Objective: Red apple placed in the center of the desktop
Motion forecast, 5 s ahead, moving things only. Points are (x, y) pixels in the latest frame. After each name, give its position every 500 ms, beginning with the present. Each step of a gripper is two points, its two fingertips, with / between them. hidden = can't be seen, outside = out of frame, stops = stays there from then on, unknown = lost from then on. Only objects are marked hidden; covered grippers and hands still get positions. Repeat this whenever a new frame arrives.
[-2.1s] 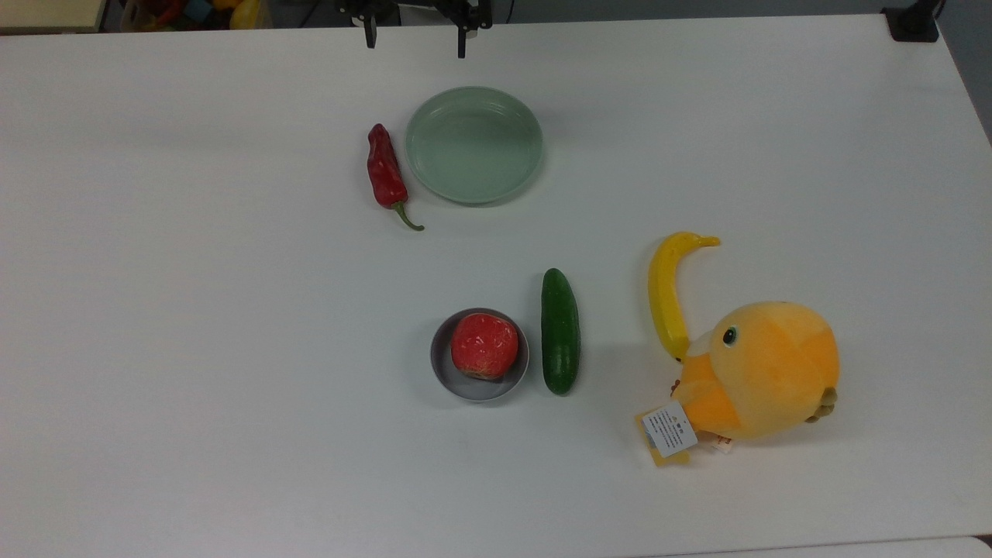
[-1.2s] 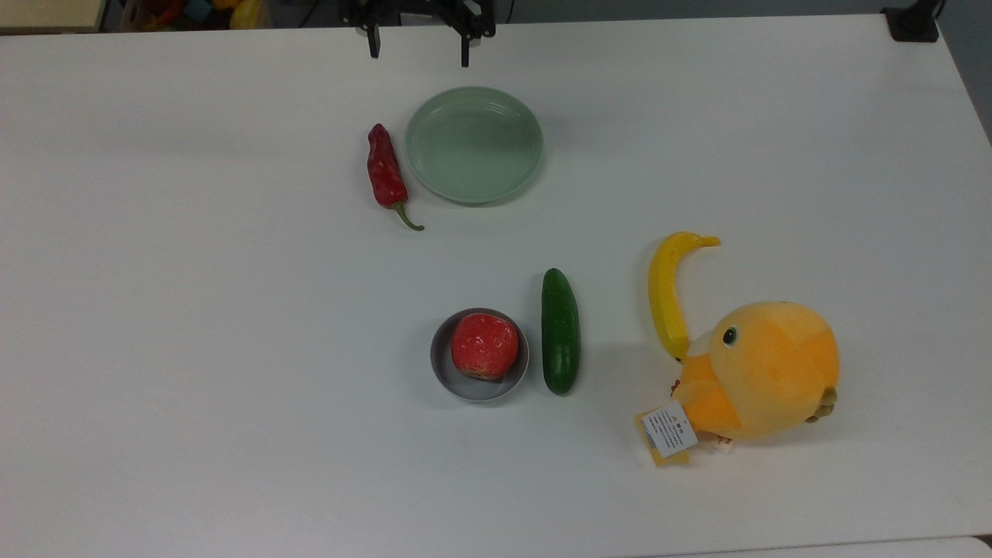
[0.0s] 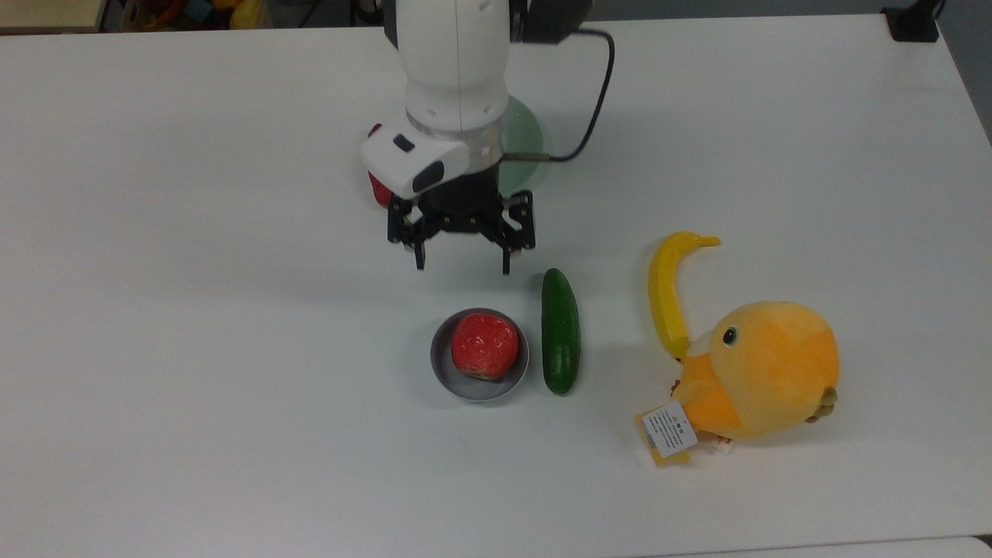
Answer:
red apple: (485, 347) (485, 347) (485, 347) (485, 347) (485, 347) (484, 349) (478, 352) (465, 346) (439, 278) (390, 194) (348, 167)
black robot gripper: (420, 268)/(505, 273) (433, 318)/(515, 322) (451, 331)/(532, 333) (451, 336)/(532, 337) (448, 341)/(528, 341) (447, 345)/(523, 345) (446, 347)/(512, 346) (430, 341)/(500, 342) (404, 274)/(476, 276) (357, 193)/(425, 194) (317, 168)/(381, 168)

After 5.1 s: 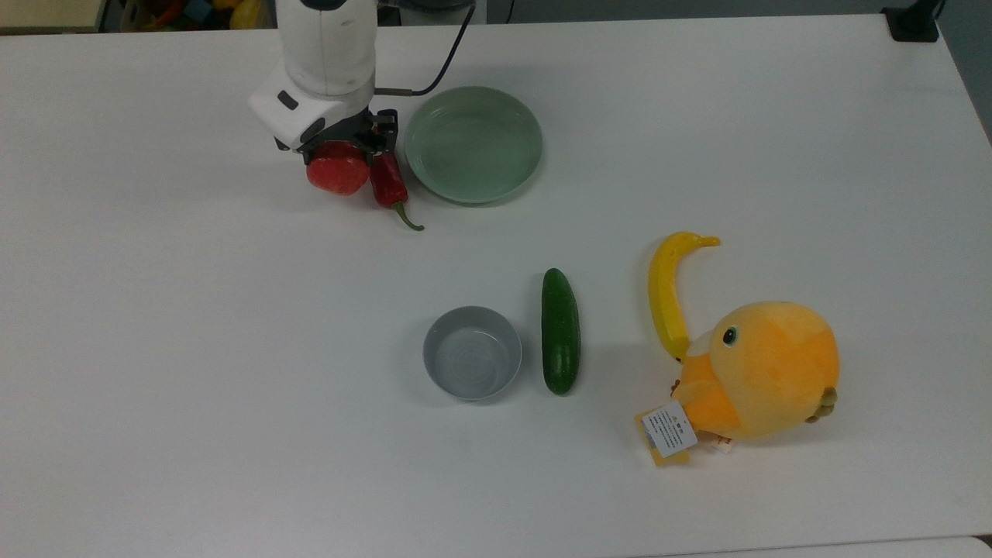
red apple: (338, 164) (309, 173) (304, 180) (306, 189) stops
black robot gripper: (307, 166)/(370, 166) (280, 173)/(340, 175) (275, 180)/(335, 182) (276, 188)/(337, 189) (277, 189)/(343, 190) (271, 188)/(347, 189) (271, 188)/(347, 189) (262, 186)/(341, 188) (254, 158)/(338, 168) (292, 96)/(381, 116) (338, 69)/(428, 80)

